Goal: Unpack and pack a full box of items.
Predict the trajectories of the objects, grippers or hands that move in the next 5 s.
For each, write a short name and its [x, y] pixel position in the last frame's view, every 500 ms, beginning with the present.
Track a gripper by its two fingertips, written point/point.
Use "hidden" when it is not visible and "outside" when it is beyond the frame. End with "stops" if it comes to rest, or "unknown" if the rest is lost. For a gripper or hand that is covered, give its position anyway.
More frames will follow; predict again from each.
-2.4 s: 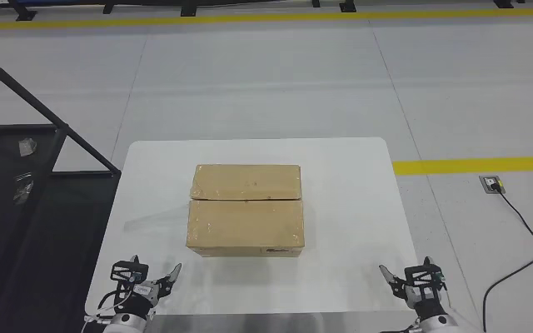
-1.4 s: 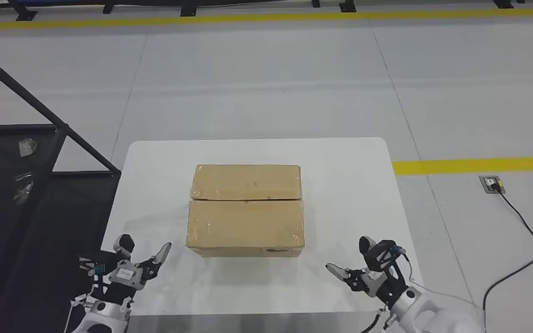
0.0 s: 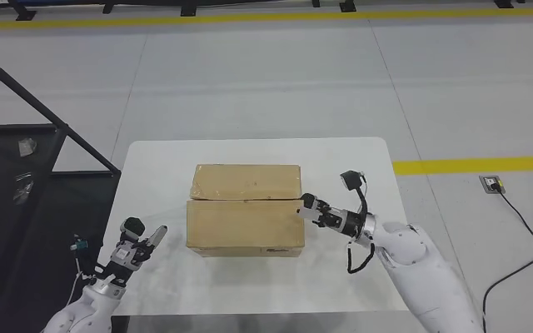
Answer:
robot's left gripper: [134, 220]/[166, 230] [140, 217]/[173, 230] [166, 232]/[196, 262] [171, 239]/[201, 271] [171, 238]/[202, 270] [172, 236]/[204, 268] [169, 233]/[202, 264] [168, 236]/[202, 265] [170, 240]/[204, 268] [146, 230]/[183, 255] [137, 232]/[175, 254]
robot's right gripper: [299, 213]/[300, 201] [308, 262]/[297, 232] [302, 316]/[298, 271] [302, 261]/[297, 236] [300, 257]/[292, 236] [282, 199]/[283, 214] [283, 167]/[282, 183] [267, 138]/[284, 147] [262, 142]/[288, 148] [244, 172]/[253, 177] [223, 204]/[243, 213]

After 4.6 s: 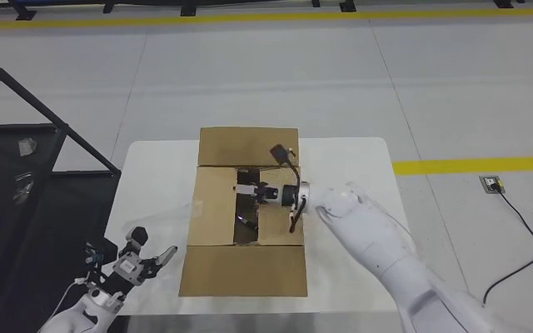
robot's left gripper: [139, 229]/[177, 251] [138, 233]/[176, 256] [152, 236]/[190, 265] [168, 220]/[210, 246] [133, 217]/[180, 231] [118, 227]/[165, 237] [114, 233]/[161, 237] [103, 231]/[152, 234] [153, 218]/[203, 250] [222, 209]/[256, 225] [237, 217]/[264, 229]
robot's right gripper: [236, 188]/[247, 193] [221, 205]/[240, 215] [221, 193]/[227, 209] [202, 197]/[206, 207] [199, 213]/[201, 213] [234, 230]/[230, 216] [263, 249]/[251, 225] [266, 255]/[254, 227] [297, 292]/[290, 238] [341, 305]/[331, 251] [335, 298]/[326, 246]

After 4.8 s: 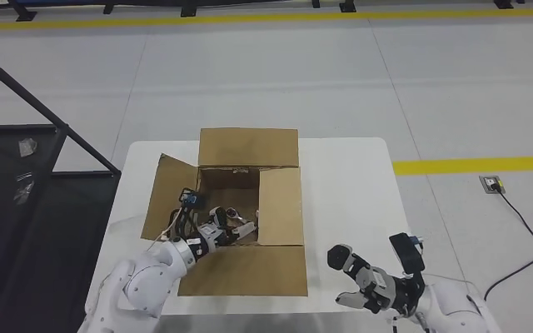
robot's left gripper: [222, 212]/[256, 227] [254, 218]/[276, 225] [268, 213]/[284, 219] [289, 197]/[308, 208] [316, 203]/[344, 211] [315, 193]/[340, 204] [214, 185]/[227, 203] [152, 227]/[159, 239] [151, 226]/[157, 237] [145, 226]/[145, 227] [144, 226]/[144, 226]
robot's right gripper: [340, 305]/[330, 251] [344, 294]/[336, 245] [351, 294]/[343, 245] [374, 287]/[363, 240] [421, 293]/[406, 244] [411, 285]/[400, 235] [303, 271]/[323, 211] [229, 229]/[263, 190] [229, 231]/[262, 193] [240, 225]/[275, 199] [246, 225]/[277, 206]

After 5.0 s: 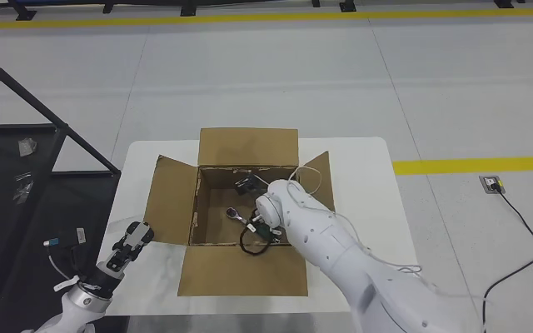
metal socket: hidden hidden [239, 194] hidden [361, 195] [363, 203] hidden hidden hidden hidden [365, 208]
robot's left gripper: [144, 226]/[144, 226] [144, 226]/[144, 226] [144, 226]/[144, 226] [144, 226]/[144, 226] [144, 226]/[144, 226] [144, 226]/[144, 226] [144, 226]/[144, 226] [144, 226]/[144, 226] [118, 229]/[110, 227] [110, 230]/[100, 227] [120, 227]/[115, 224]
robot's right gripper: [246, 225]/[277, 206] [252, 211]/[260, 207] [236, 191]/[243, 185] [254, 188]/[262, 182] [362, 180]/[374, 180] [357, 203]/[366, 204] [353, 205]/[375, 207] [344, 158]/[398, 160] [234, 180]/[273, 139] [213, 224]/[242, 185] [218, 235]/[248, 201]

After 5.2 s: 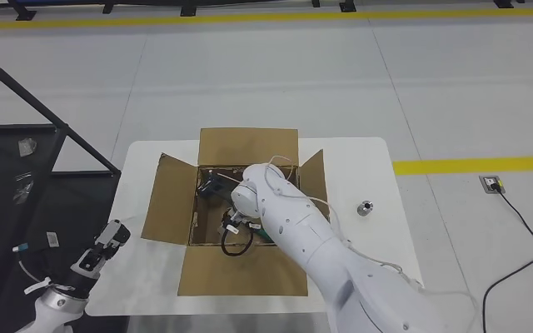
cardboard box: [247, 210] [247, 210] [247, 210] [248, 210] [250, 211] [252, 212] [254, 215] [254, 218] stops
green-handled ratchet wrench: [253, 226] [253, 226] [253, 226] [254, 226] [255, 227] [258, 228] [260, 230] [261, 232] [260, 234] [260, 232] [259, 227]
robot's left gripper: [120, 227]/[115, 224] [129, 231]/[136, 229] [145, 230]/[162, 229] [161, 228]/[161, 228] [162, 232]/[163, 232] [167, 240]/[168, 240] [172, 250]/[172, 250] [174, 259]/[174, 259] [178, 262]/[178, 262] [177, 262]/[178, 262] [168, 254]/[168, 254]
robot's right gripper: [218, 235]/[248, 201] [218, 235]/[248, 201] [223, 233]/[253, 201] [231, 242]/[260, 210] [236, 246]/[265, 215] [242, 240]/[264, 217] [250, 236]/[267, 219] [254, 239]/[269, 224] [252, 242]/[265, 228] [255, 239]/[260, 233] [247, 230]/[250, 227]

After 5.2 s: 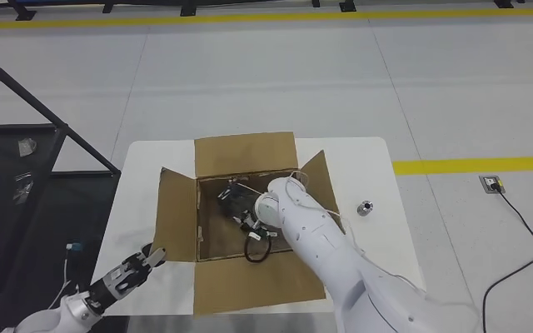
green-handled ratchet wrench: [257, 225] [269, 230] [269, 230] [270, 230] [271, 231] [261, 223] [251, 215] [258, 219] [267, 221] [326, 220] [384, 221]
robot's left gripper: [164, 248]/[164, 249] [158, 239]/[158, 239] [158, 241]/[158, 242] [161, 243]/[161, 243] [162, 246]/[163, 246] [160, 237]/[160, 237] [161, 229]/[161, 230] [160, 239]/[160, 239] [141, 239]/[155, 256] stops
robot's right gripper: [242, 226]/[244, 223] [264, 233]/[266, 230] [255, 236]/[271, 220] [257, 234]/[269, 224] [263, 235]/[272, 228] [254, 222]/[255, 222] [241, 212]/[242, 211] [236, 206]/[237, 205] [254, 222]/[255, 220] [323, 190]/[324, 189] [379, 220]/[380, 220]

